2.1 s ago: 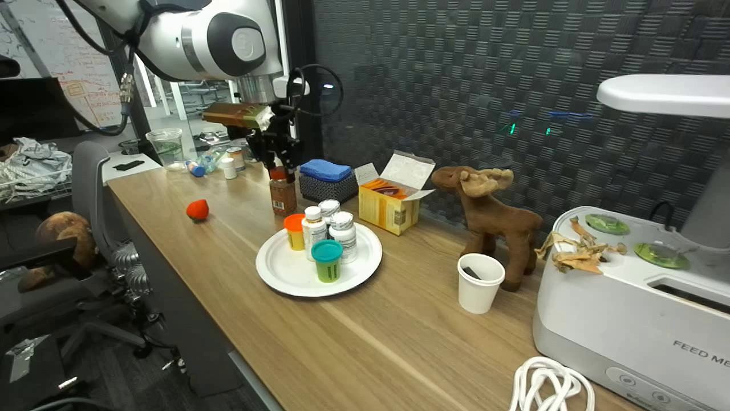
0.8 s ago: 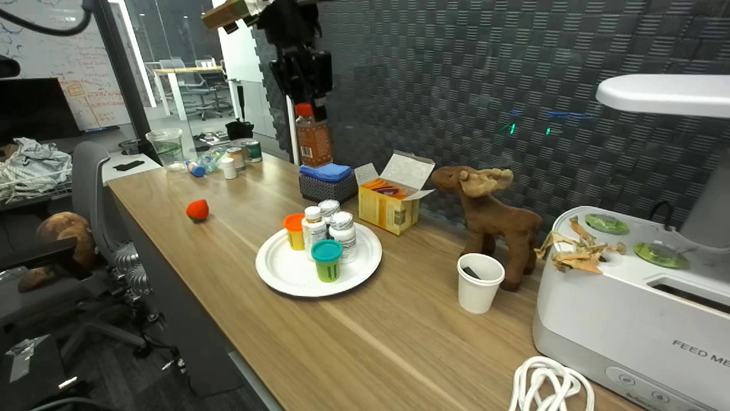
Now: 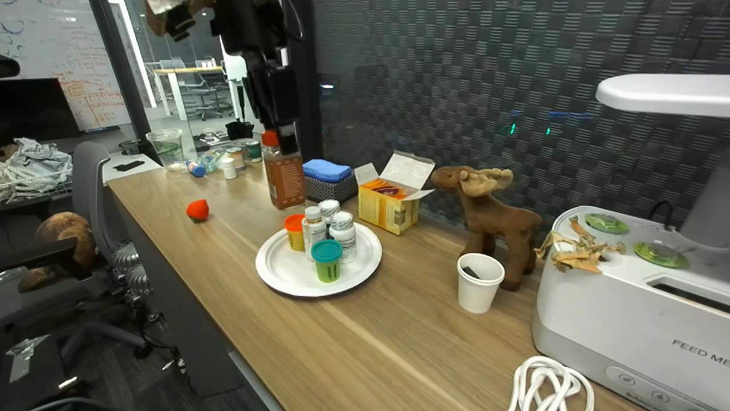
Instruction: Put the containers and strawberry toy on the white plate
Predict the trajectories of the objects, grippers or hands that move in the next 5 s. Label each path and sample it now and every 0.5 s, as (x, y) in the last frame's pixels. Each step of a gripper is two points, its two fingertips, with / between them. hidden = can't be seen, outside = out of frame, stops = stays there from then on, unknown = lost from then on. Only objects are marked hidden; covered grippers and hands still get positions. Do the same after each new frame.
spice jar with red lid: (283, 171) (280, 201) (276, 230) (283, 243) (293, 246) (299, 251) stops
gripper: (292, 152)/(281, 149) (288, 199)/(278, 191) (284, 222)/(274, 211) (292, 233)/(280, 222) (301, 238)/(289, 226) (308, 241)/(296, 229) (313, 241)/(289, 223) (311, 217)/(282, 200) (280, 184)/(260, 172) (233, 200)/(216, 190) (207, 183)/(190, 173)

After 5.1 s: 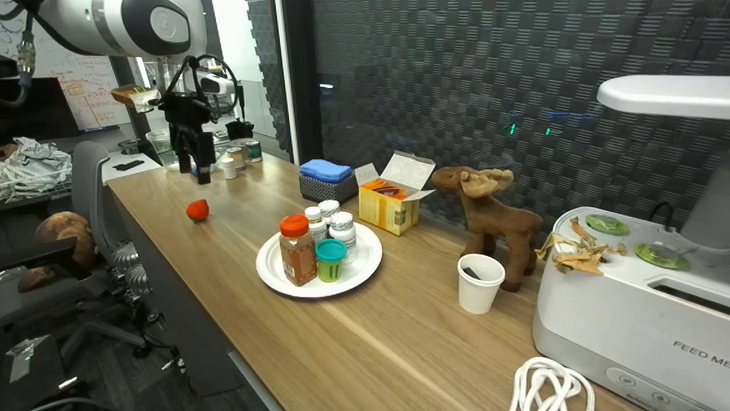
red strawberry toy: (197, 210) (197, 210) (197, 210) (197, 210) (198, 209) (213, 201) (236, 188) (257, 190) (271, 205) (268, 212) (264, 227)
gripper: (206, 182)/(188, 172) (202, 198)/(184, 188) (201, 206)/(184, 193) (206, 214)/(190, 201) (206, 215)/(197, 208) (213, 209)/(204, 202) (245, 189)/(235, 184) (268, 190)/(258, 187) (281, 208)/(272, 205) (277, 214)/(268, 210) (271, 233)/(261, 228)

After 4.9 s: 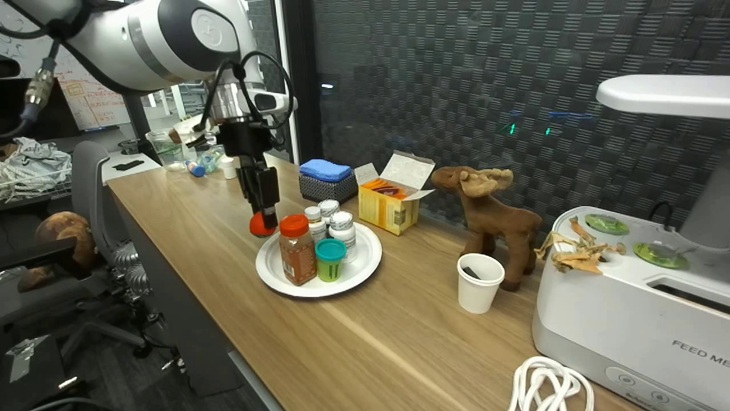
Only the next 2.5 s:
red strawberry toy: (262, 224) (270, 234) (275, 235) (284, 249) stops
gripper: (272, 226)/(263, 222) (280, 236)/(269, 231) (285, 237)/(273, 233) (292, 236)/(268, 232) (289, 219)/(265, 213) (296, 165)/(271, 159)

